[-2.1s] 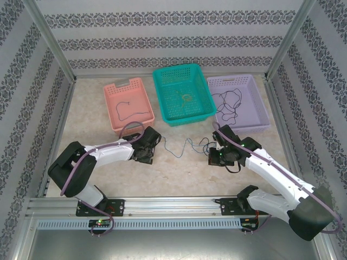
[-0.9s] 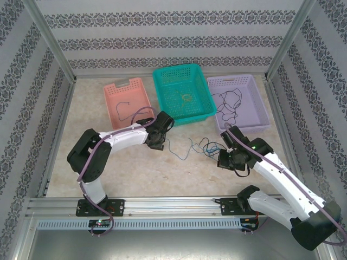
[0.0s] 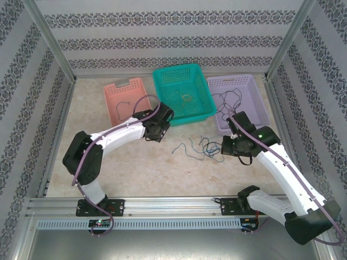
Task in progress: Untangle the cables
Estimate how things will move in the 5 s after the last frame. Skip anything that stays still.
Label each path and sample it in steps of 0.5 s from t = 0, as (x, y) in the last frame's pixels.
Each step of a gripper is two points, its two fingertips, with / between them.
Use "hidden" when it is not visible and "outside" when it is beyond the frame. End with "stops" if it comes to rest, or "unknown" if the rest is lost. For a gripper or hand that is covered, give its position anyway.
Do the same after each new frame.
short blue cable: (194, 150) (190, 136) (188, 135) (185, 135) (179, 132) (172, 127) (168, 128) (158, 135) (146, 142) (143, 144) (143, 143)
robot's left gripper: (160, 136)/(164, 128) (173, 103)/(183, 103) (185, 104)/(192, 111) (192, 106)/(198, 113) (192, 103)/(192, 103) (181, 90)/(181, 90) (172, 89)/(172, 89) (141, 121)/(141, 121) (134, 126)/(134, 126) stops
robot's right gripper: (227, 149)/(228, 149) (216, 118)/(216, 118) (204, 104)/(204, 104) (195, 103)/(196, 103) (204, 90)/(217, 81) (206, 104)/(213, 111) (197, 129)/(203, 134) (178, 151)/(184, 151) (166, 147)/(172, 145) (163, 146)/(167, 145) (163, 145)/(166, 144)

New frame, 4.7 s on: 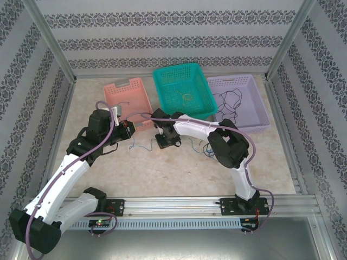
short blue cable: (143, 144) (143, 143) (145, 132) (158, 110) (161, 108) (161, 108) (147, 105) (133, 101) (128, 101) (125, 102) (124, 104)
robot's left gripper: (134, 126)/(134, 126) (134, 126)/(134, 126) (116, 112)/(116, 112) (105, 119)/(105, 119) (100, 121)/(100, 120) (99, 120)/(99, 120) (100, 97)/(100, 96) (118, 75)/(118, 75) (120, 90)/(120, 90) (121, 98)/(122, 98) (118, 99)/(129, 98)
robot's right gripper: (163, 146)/(167, 145) (164, 145)/(165, 145) (173, 135)/(173, 135) (212, 94)/(212, 95) (225, 83)/(225, 84) (225, 90)/(225, 91) (201, 108)/(201, 109) (162, 96)/(162, 96) (136, 104)/(136, 104) (137, 106)/(144, 110) (160, 78)/(168, 82)

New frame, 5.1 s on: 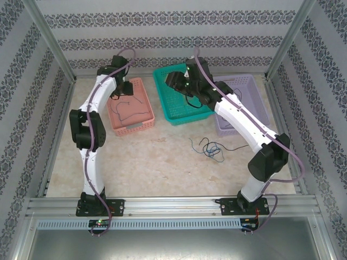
looped blue cable: (209, 151) (209, 151) (209, 151) (208, 151) (204, 147) (191, 132) (176, 128) (173, 127) (166, 122) (158, 115) (151, 114)
black cable: (217, 147) (217, 147) (217, 147) (216, 147) (214, 147) (211, 145) (188, 154) (185, 154) stops
robot's left gripper: (115, 94)/(128, 94) (121, 78)/(133, 75) (160, 134)/(169, 130) (160, 131)/(168, 126) (160, 131)/(168, 126) (155, 130)/(164, 124) (150, 129)/(156, 118) (159, 133)/(159, 116) (156, 121)/(156, 119) (133, 65)/(133, 65) (135, 55)/(135, 55)
robot's right gripper: (169, 79)/(177, 83) (223, 114)/(229, 119) (218, 150)/(226, 153) (217, 153)/(223, 154) (219, 150)/(220, 150) (193, 123)/(193, 123) (180, 116)/(181, 116) (177, 113)/(177, 113) (175, 118)/(176, 118) (167, 132)/(167, 132) (156, 130)/(157, 129)

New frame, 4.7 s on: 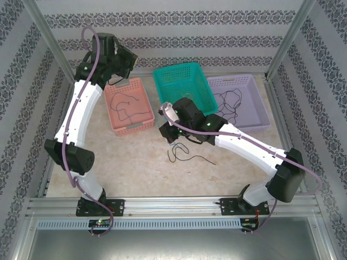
looped blue cable: (155, 113) (149, 114) (144, 116) (138, 118) (133, 114) (129, 118) (138, 157) (138, 159) (138, 161) (135, 162) (130, 164)
black cable: (185, 154) (184, 153) (183, 151) (183, 149) (185, 147) (190, 155) (182, 156) (182, 156) (182, 156) (197, 150) (211, 142)
robot's left gripper: (135, 59)/(135, 58) (133, 54)/(133, 54) (126, 74)/(126, 74) (115, 83)/(116, 83) (93, 80)/(93, 80) (84, 79)/(84, 79) (97, 134)/(98, 134) (102, 146)/(102, 146) (104, 144)/(104, 144) (104, 142)/(105, 142) (83, 141)/(83, 141)
robot's right gripper: (161, 131)/(161, 131) (152, 131)/(155, 129) (178, 142)/(185, 142) (172, 147)/(182, 148) (192, 148)/(193, 148) (205, 149)/(205, 149) (200, 144)/(205, 144) (169, 141)/(176, 142) (173, 152)/(183, 150) (180, 152)/(181, 152) (224, 130)/(224, 130)

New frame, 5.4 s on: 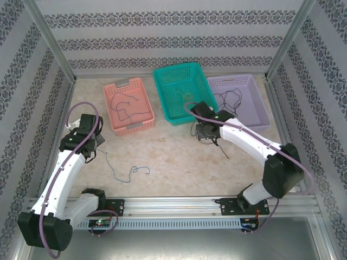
looped blue cable: (121, 168) (123, 167) (123, 167) (123, 167) (123, 167) (121, 165) (119, 116) (121, 86) (125, 84) (128, 90) (129, 101)
black cable: (206, 138) (202, 145) (202, 145) (202, 145) (202, 145) (202, 145) hidden (202, 145) hidden hidden (202, 145)
robot's left gripper: (90, 141)/(90, 141) (94, 141)/(94, 141) (95, 141)/(96, 141) (96, 143)/(96, 143) (96, 143)/(96, 143) (95, 139)/(96, 139) (91, 69)/(91, 69) (80, 21)/(80, 20) (85, 22)/(85, 22) (99, 38)/(99, 38) (117, 65)/(117, 65)
robot's right gripper: (208, 132)/(209, 132) (187, 142)/(196, 142) (153, 168)/(159, 173) (144, 170)/(148, 175) (145, 172)/(148, 176) (148, 174)/(148, 175) (163, 153)/(164, 153) (176, 157)/(176, 156) (181, 156)/(181, 156) (168, 137)/(169, 137) (145, 117)/(145, 117)

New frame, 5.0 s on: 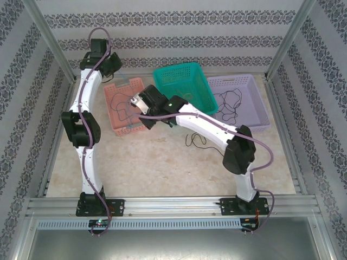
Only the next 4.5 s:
looped blue cable: (129, 101) (130, 102) (131, 104) (131, 105) (131, 105) (131, 105) (131, 106) (131, 107) (132, 110) (132, 110)
robot's left gripper: (117, 65)/(117, 65) (117, 75)/(118, 75) (120, 87)/(128, 83) (113, 84)/(123, 78) (126, 84)/(132, 79) (132, 88)/(135, 84) (134, 87)/(135, 86) (133, 89)/(134, 89) (135, 93)/(135, 93) (129, 100)/(133, 90)
robot's right gripper: (145, 117)/(145, 117) (140, 107)/(140, 107) (141, 116)/(147, 114) (166, 96)/(174, 97) (182, 115)/(190, 116) (190, 114)/(198, 115) (191, 113)/(199, 115) (193, 113)/(200, 116) (193, 117)/(200, 119) (196, 121)/(203, 123)

